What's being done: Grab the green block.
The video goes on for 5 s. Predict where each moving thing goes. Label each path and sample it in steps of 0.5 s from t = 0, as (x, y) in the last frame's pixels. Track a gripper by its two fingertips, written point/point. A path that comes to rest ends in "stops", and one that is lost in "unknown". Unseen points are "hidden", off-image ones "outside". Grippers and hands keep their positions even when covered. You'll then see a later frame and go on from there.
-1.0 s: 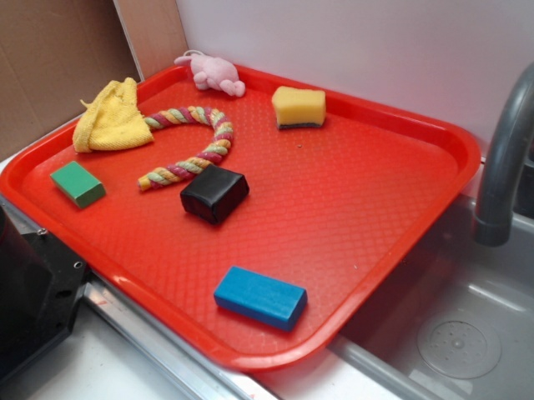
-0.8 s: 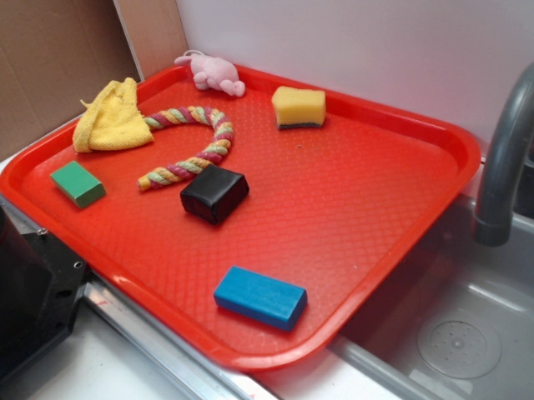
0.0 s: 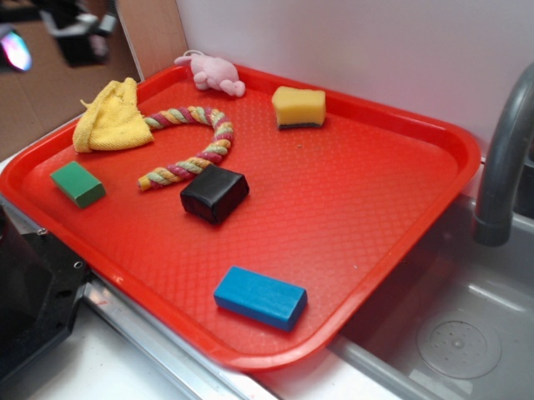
green block: (78, 184) (78, 184) (78, 184) (76, 185) (73, 186) (78, 190) (83, 195) (87, 194) (88, 194) (87, 194) (84, 192)
robot's right gripper: (22, 71)/(87, 67) (72, 134)/(135, 117) (42, 152)/(106, 134) (42, 175)/(104, 158) (45, 192)/(107, 177) (74, 187)/(131, 174) (83, 186)/(125, 181) (64, 118)/(108, 117) (83, 159)/(107, 171) (77, 185)/(102, 205) (93, 188)/(116, 211)

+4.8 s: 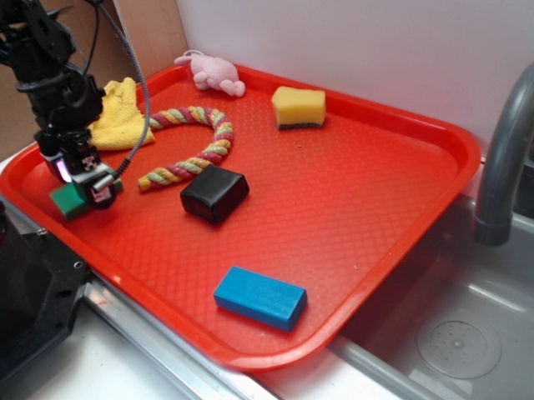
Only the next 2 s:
green block: (86, 193) (81, 191) (76, 190) (67, 131) (173, 0)
robot's right gripper: (83, 183)/(108, 204) (109, 194)/(131, 220) (80, 216)/(93, 233) (52, 179)/(66, 192) (169, 18)/(192, 28)

